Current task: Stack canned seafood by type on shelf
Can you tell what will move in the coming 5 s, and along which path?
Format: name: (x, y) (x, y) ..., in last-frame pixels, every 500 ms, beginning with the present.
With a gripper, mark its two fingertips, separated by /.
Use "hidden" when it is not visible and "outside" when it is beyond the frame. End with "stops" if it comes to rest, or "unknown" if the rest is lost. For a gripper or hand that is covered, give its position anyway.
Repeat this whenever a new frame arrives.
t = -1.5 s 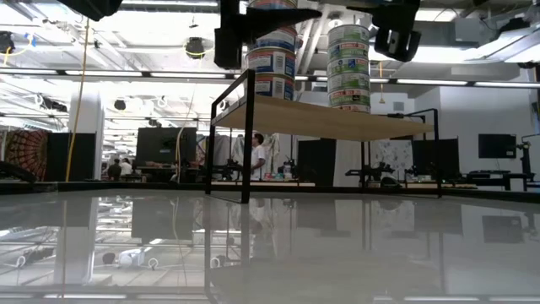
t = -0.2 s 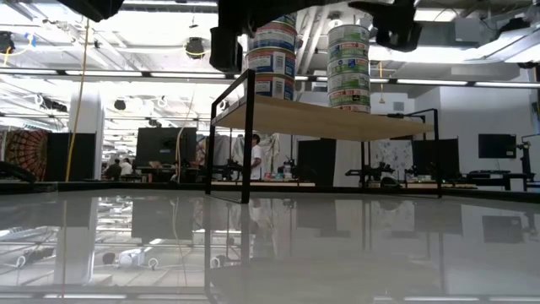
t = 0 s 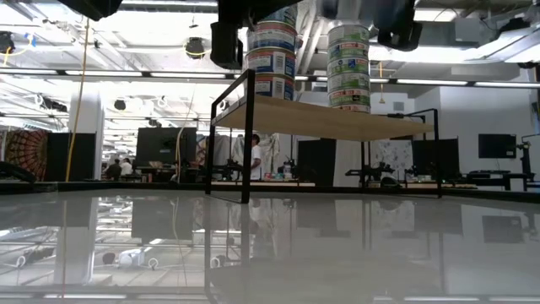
blue and pink tuna can: (361, 5) (376, 77) (392, 149) (401, 193) (396, 193) (378, 192) (373, 185) (364, 173) (351, 129) hidden hidden
robot's left gripper: outside (286, 49)/(272, 67) (311, 59)/(299, 65) (307, 97)/(298, 91) (330, 181)/(333, 184) (335, 201)/(337, 212) (346, 193)/(346, 203) (346, 191)/(341, 209) (348, 185)/(345, 201) (317, 165)/(309, 175) (347, 79)/(310, 61)
robot's right gripper: outside/(350, 8) outside/(413, 49) (435, 49)/(423, 91) (464, 176)/(440, 176) (434, 197)/(413, 191) (401, 189)/(387, 184) (382, 173)/(364, 172) (370, 158)/(347, 157) (328, 90)/(312, 108) (390, 115)/(372, 119) outside

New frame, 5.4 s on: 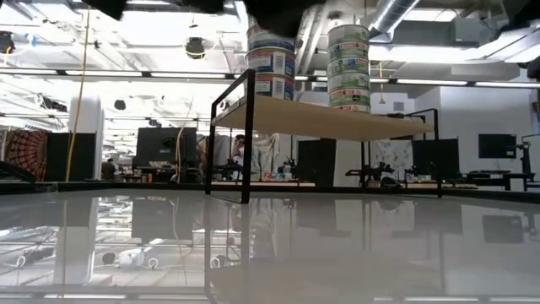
blue and pink tuna can: hidden hidden (538, 165) (488, 171) (469, 171) (449, 171) (453, 171) (464, 171) (467, 169) (455, 145) (443, 121)
robot's left gripper: outside outside (229, 12)/outside (223, 39)/(185, 30) (277, 31)/(267, 13) (394, 83)/(410, 75) (437, 123)/(463, 119) (427, 142)/(441, 147) (430, 146)/(442, 151) (419, 142)/(429, 147) (412, 95)/(421, 97)
robot's right gripper: outside outside outside (470, 146)/(468, 147) (459, 66)/(444, 91) (494, 69)/(475, 88) (534, 43)/(501, 70) (524, 37)/(495, 66) (516, 30)/(489, 62) (512, 14)/(485, 49) outside/(480, 3)

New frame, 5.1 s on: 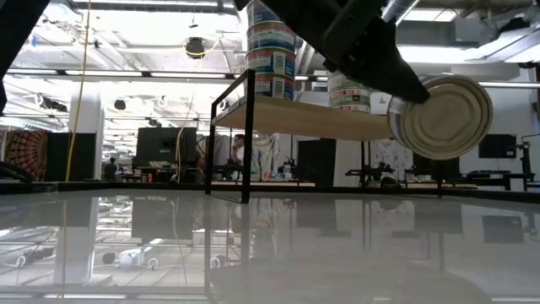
blue and pink tuna can: (440, 117) (435, 93) (433, 81) (429, 61) (427, 8) hidden hidden hidden hidden hidden hidden
robot's left gripper: (412, 95)/(420, 97) (410, 72)/(417, 71) (407, 61)/(414, 59) (404, 42)/(411, 38) outside outside outside outside outside outside outside

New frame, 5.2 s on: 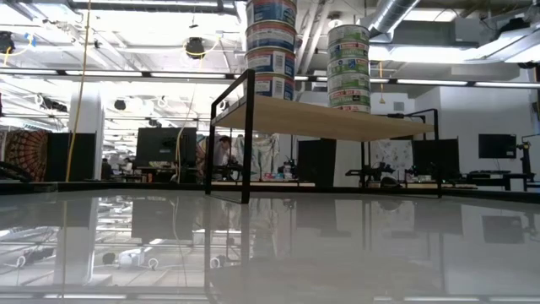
robot's left gripper: outside outside outside outside outside (204, 37)/(176, 20) (188, 65)/(161, 57) (177, 84)/(158, 75) (163, 68)/(150, 58) (144, 52)/(129, 43) (137, 59)/(124, 50)
robot's right gripper: outside outside outside/(450, 1) (467, 5)/(459, 36) outside/(458, 6) (469, 7)/(455, 34) outside outside/(450, 7) outside/(448, 5) outside outside/(442, 24)

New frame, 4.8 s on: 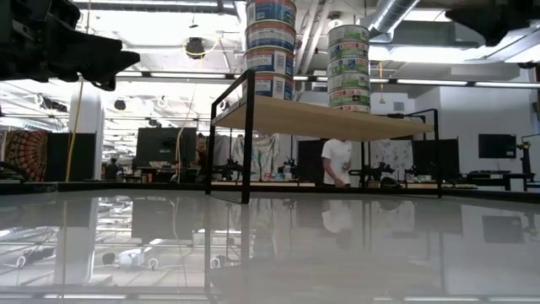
robot's left gripper: (137, 59)/(123, 49) (135, 37)/(121, 27) (136, 55)/(122, 48) (134, 84)/(119, 81) (135, 87)/(121, 84) (136, 82)/(123, 79) stops
robot's right gripper: outside/(447, 11) (443, 9)/(436, 33) (430, 27)/(426, 47) (425, 35)/(420, 56) (419, 74)/(415, 92) stops

